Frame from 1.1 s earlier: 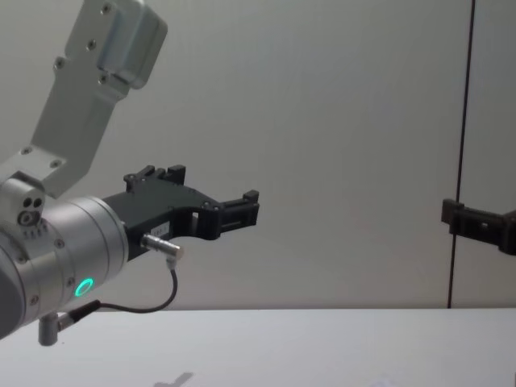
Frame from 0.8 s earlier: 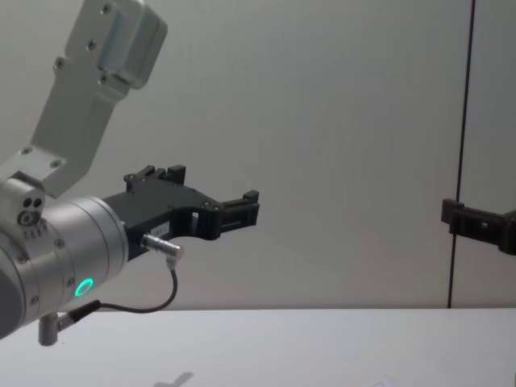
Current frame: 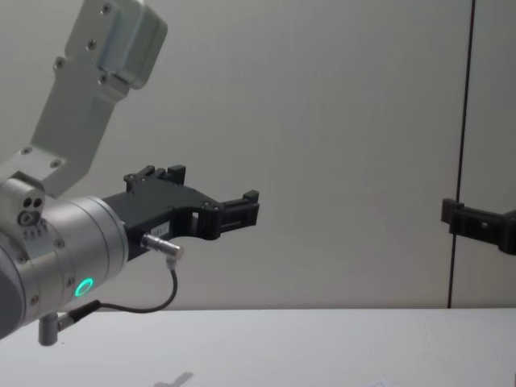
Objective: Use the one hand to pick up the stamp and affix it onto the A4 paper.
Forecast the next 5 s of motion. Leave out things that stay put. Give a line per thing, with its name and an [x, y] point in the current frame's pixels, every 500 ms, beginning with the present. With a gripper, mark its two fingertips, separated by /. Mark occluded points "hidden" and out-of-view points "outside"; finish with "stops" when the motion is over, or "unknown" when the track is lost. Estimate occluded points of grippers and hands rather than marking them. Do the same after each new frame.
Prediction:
wooden block stamp: [514, 382] [514, 382] [514, 382] [514, 382] [514, 382] [514, 382] [505, 380] [456, 367] [405, 373] [377, 385] [378, 385]
right gripper: [447, 210]/[514, 191] [460, 223]/[514, 202] [493, 281]/[514, 260] [500, 349]/[514, 324] [503, 381]/[514, 356] outside outside outside [402, 375]/[426, 369] [373, 385]/[398, 385] [373, 385]/[398, 385]

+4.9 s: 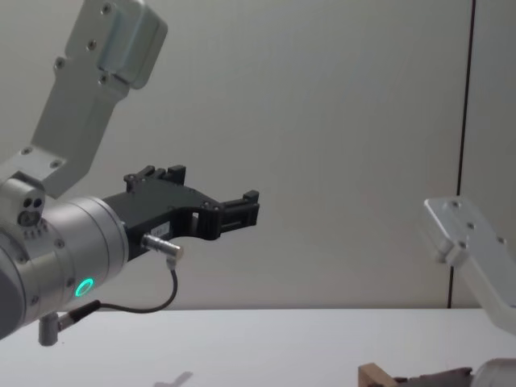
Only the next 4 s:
wooden block stamp: [378, 385] [379, 385] [379, 385] [379, 362] [398, 319] [447, 309] [468, 334] [490, 360] [511, 385]
right gripper: [373, 385]/[398, 385] [374, 385]/[398, 385] [374, 385]/[398, 385] [375, 363]/[399, 362] [395, 324]/[418, 318] [443, 312]/[466, 306] [461, 336]/[483, 330] [479, 359]/[499, 354] [497, 383]/[514, 377]

